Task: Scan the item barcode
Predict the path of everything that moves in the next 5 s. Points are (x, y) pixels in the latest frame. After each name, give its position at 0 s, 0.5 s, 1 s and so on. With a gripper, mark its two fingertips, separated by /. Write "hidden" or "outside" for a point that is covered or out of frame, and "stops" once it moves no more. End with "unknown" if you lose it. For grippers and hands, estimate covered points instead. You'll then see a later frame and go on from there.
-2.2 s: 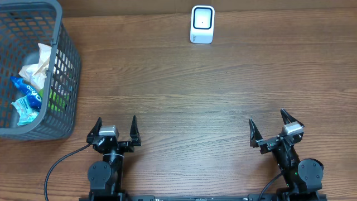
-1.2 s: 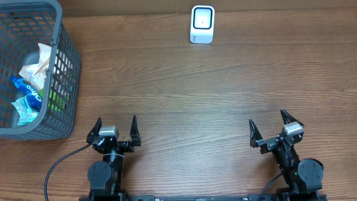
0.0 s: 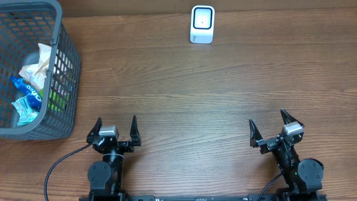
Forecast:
robot's left gripper: (103, 119)/(132, 117) (103, 119)/(132, 117) (103, 119)/(132, 117) (103, 119)/(132, 117) (103, 119)/(132, 117) (103, 119)/(132, 117) (104, 119)/(133, 117) (108, 118)/(137, 118) (106, 119)/(136, 119) (99, 103)/(131, 104) (84, 69)/(122, 72)
robot's right gripper: (251, 119)/(280, 110) (251, 119)/(280, 110) (251, 119)/(280, 110) (251, 119)/(280, 110) (251, 119)/(280, 110) (251, 119)/(280, 110) (251, 119)/(280, 110) (251, 118)/(281, 109) (252, 118)/(282, 109) (259, 108)/(292, 99) (264, 87)/(300, 77)

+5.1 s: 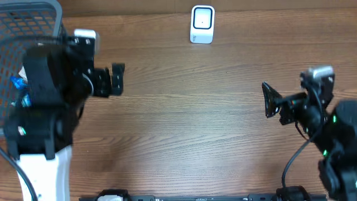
blue Oreo pack: (28, 93) hidden hidden (28, 93) (28, 93) (29, 93) (34, 92) (38, 91) (41, 90) stops
robot's left gripper: (82, 63)/(120, 66) (87, 49)/(123, 53) (23, 50)/(62, 37) outside/(4, 69) (17, 105)/(34, 88) (27, 102)/(40, 90) (39, 109)/(47, 103) (42, 104)/(43, 104) (40, 73)/(41, 73) (26, 88)/(41, 71) (40, 103)/(51, 90)
robot's right gripper: (263, 83)/(299, 73) (249, 74)/(279, 66) (242, 78)/(270, 71) (242, 80)/(270, 74) stops

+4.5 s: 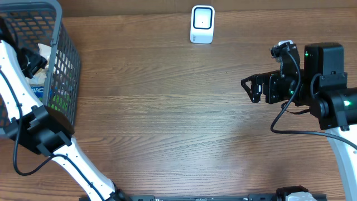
blue Oreo pack: (41, 90) (42, 90) (44, 90) (25, 65) (90, 57) (140, 66) (156, 94) (156, 100) stops
robot's left gripper: (26, 88)/(41, 71) (40, 103)/(51, 90) (48, 96)/(49, 95) (28, 71)/(28, 70) (92, 45)/(93, 45) (146, 85)/(146, 85) (149, 103)/(158, 102) (141, 66)/(155, 65) (32, 50)/(51, 39) outside/(15, 70) (33, 87)/(48, 73)

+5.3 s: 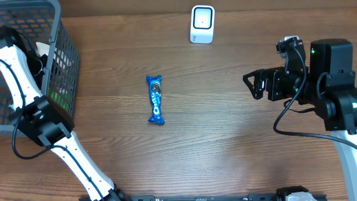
cream white pouch: (42, 66) (42, 66) (42, 66) (42, 66) (42, 66) (42, 66) (42, 65) (43, 63) (43, 63) (45, 62) (49, 61)
robot's left gripper: (48, 87)/(62, 75) (55, 88)/(69, 78) (65, 86)/(65, 85) (53, 75)/(53, 75) (2, 62)/(25, 44) (22, 67)/(44, 54) (34, 76)/(56, 64) (48, 75)/(48, 75) (53, 74)/(53, 74) (41, 83)/(61, 71) (56, 96)/(74, 84)

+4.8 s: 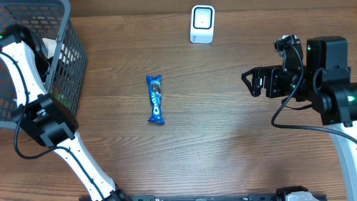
green snack bag: (55, 95) (55, 94) (45, 80) (34, 67) (40, 58) (108, 66) (156, 90) (176, 104) stops
robot's left gripper: (52, 92)/(70, 80) (59, 96)/(72, 86) (67, 91)/(67, 91) (44, 66)/(44, 66) (31, 50)/(31, 50) (114, 59)/(114, 59) (172, 82)/(172, 82) (173, 99)/(185, 99) (140, 43)/(157, 41) (13, 44)/(39, 28) (14, 53)/(38, 40)

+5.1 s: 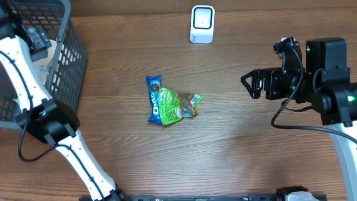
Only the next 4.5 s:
cream white pouch: (49, 61) (49, 61) (51, 64) (55, 68) (56, 70) (56, 70) (56, 70) (47, 60) (30, 37) (64, 28)
robot's left gripper: (21, 57)/(45, 45) (40, 67)/(60, 58) (53, 69)/(53, 69) (47, 64)/(47, 64) (23, 56)/(48, 47) (42, 72)/(67, 64) (59, 73)/(60, 73) (55, 68)/(55, 68) (10, 33)/(10, 33) (56, 18)/(56, 18)

